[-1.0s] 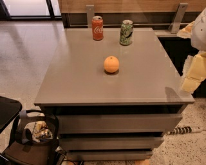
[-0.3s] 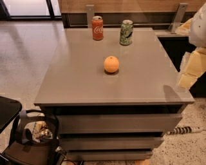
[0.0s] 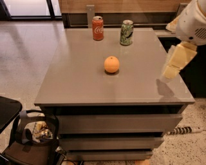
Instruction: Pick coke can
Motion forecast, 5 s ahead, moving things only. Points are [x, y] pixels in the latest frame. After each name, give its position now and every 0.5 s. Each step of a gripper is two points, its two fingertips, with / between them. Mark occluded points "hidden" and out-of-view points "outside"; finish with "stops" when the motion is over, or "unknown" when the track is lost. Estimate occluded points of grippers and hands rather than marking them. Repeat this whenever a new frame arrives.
robot gripper with yellow fingers: [164, 81]/[166, 27] [142, 67]/[156, 24] [125, 53]/[147, 17] [109, 45]/[132, 15] [102, 41]/[125, 14] [96, 40]/[118, 15] [87, 37]/[107, 16] [83, 36]/[104, 17] [81, 34]/[104, 17] [80, 31]/[105, 18] [81, 29]/[104, 19]

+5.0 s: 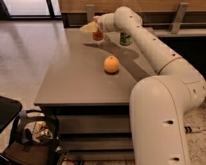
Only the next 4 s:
red coke can: [98, 28] [93, 29] [91, 29] [91, 29] [89, 29] [89, 23] [89, 17] [90, 13] [91, 9]
robot gripper with yellow fingers: [81, 29]/[104, 19] [85, 28]/[96, 22] [85, 27]/[94, 22] [84, 27]/[93, 22] [83, 27]/[92, 22] [83, 21]/[92, 16] [82, 15]/[91, 10] [83, 11]/[92, 5] [83, 7]/[93, 2]

